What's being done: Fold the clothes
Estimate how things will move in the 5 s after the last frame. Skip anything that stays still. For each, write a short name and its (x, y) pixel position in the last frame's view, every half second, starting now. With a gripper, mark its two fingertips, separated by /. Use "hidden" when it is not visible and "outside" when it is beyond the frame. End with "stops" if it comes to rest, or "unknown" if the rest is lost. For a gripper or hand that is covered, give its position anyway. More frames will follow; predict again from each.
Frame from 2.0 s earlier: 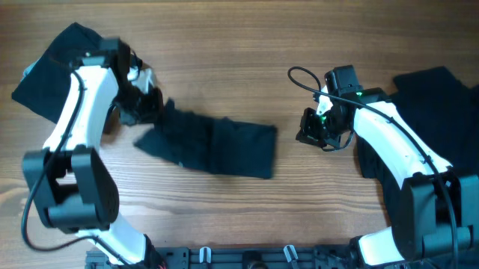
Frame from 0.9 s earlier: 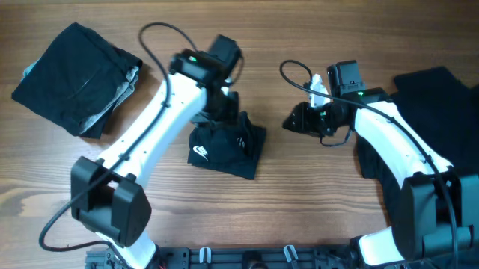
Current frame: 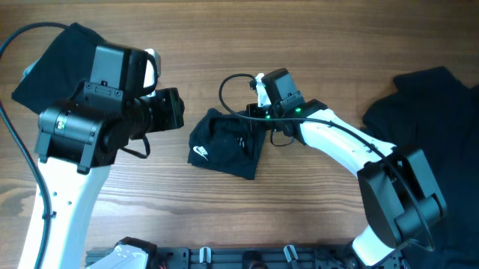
black garment with white logos: (227, 144) (230, 143) (230, 143) (232, 144) (232, 144) (233, 144) (237, 146) (242, 147) stops
robot's left gripper: (157, 110)/(182, 107) (153, 106)/(180, 102) (153, 103)/(181, 100) (154, 106)/(183, 102) (173, 106)/(198, 103) (155, 100)/(181, 93) (155, 102)/(181, 95) (174, 116)/(195, 112) (212, 132)/(228, 129) (190, 132)/(210, 124) (222, 159)/(223, 159)
robot's right gripper: (244, 116)/(247, 115) (258, 112)/(272, 111) (249, 159)/(249, 159) (253, 147)/(266, 144) (262, 160)/(263, 160) (239, 156)/(254, 151) (272, 167)/(272, 167) (266, 120)/(272, 121) (279, 150)/(282, 151) (244, 140)/(246, 141) (267, 107)/(272, 108)

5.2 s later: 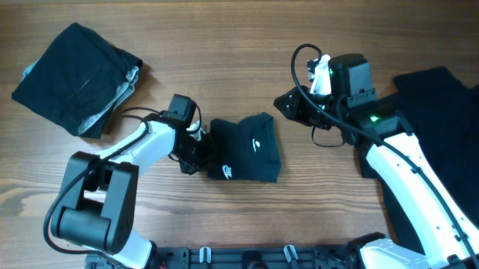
black garment with white logos: (245, 148) (238, 143) (237, 141) (237, 140) (238, 136) (239, 132) (240, 131) (237, 129) (159, 106) (81, 82) (81, 84)
robot's left gripper: (219, 165)/(219, 165) (196, 115)/(203, 111) (205, 123)/(205, 123) (190, 141)/(212, 121) (219, 160)/(234, 142) (215, 137)/(223, 130) (220, 143)/(231, 134) (232, 135)/(232, 135) (161, 60)/(161, 60) (70, 87)/(74, 76) (40, 76)/(45, 67)
robot's right gripper: (275, 103)/(280, 104) (274, 116)/(278, 117) (269, 118)/(274, 119) (259, 130)/(260, 130) (258, 131)/(258, 132) (255, 125)/(256, 125) (255, 130)/(256, 131) (256, 133)/(257, 134) (266, 103)/(266, 104) (270, 112)/(271, 113) (272, 111)/(275, 112)

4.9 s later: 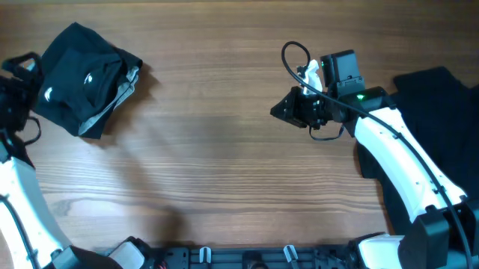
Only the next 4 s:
robot's left gripper: (26, 86)/(37, 59) (81, 95)/(83, 91) (81, 118)/(136, 122) (59, 149)/(119, 147) (59, 150)/(119, 147) (58, 149)/(119, 147) (58, 149)/(119, 147) (74, 96)/(134, 102) (129, 140)/(168, 142)
robot's right gripper: (271, 111)/(274, 112) (273, 114)/(276, 115) (333, 115)/(366, 112) (341, 142)/(383, 140) (345, 136)/(397, 123) (337, 138)/(381, 133) (333, 140)/(374, 136) stops

